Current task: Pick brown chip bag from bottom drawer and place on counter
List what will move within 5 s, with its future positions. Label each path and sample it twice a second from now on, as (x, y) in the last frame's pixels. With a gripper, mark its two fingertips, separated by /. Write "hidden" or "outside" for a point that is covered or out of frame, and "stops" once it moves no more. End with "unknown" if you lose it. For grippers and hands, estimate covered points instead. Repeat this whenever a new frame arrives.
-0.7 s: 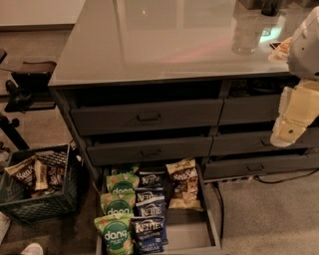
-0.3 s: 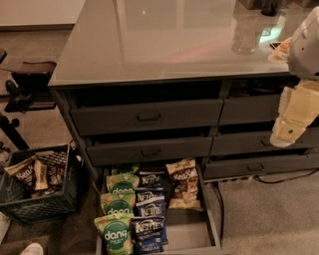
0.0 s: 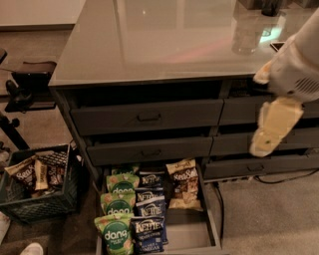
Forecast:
robot gripper with yellow fingers: (257, 153)/(255, 80) (235, 174)/(239, 113) (224, 185)/(230, 132) (217, 192)/(226, 144) (211, 199)/(222, 156) (205, 200)/(216, 160) (199, 201)/(210, 165) (197, 202)/(209, 166) (192, 202)/(204, 168) (187, 201)/(199, 167) (185, 198)/(196, 165)

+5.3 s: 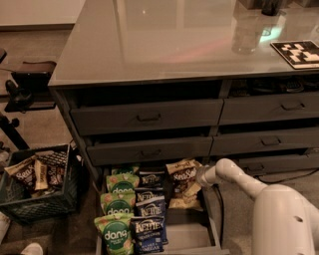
brown chip bag: (184, 185) (184, 185) (184, 185) (185, 186) (183, 189) (184, 191) (184, 191) (184, 190) (185, 185) (187, 182) (188, 179)
robot gripper with yellow fingers: (185, 196)/(194, 163) (183, 195)/(191, 163) (181, 196)/(189, 163) (181, 195)/(188, 167) (181, 188)/(185, 174) (183, 185)/(185, 176) (184, 182)/(186, 176) (185, 181)/(186, 176) (187, 178)/(188, 172) (190, 176)/(191, 169) (191, 171)/(191, 164)

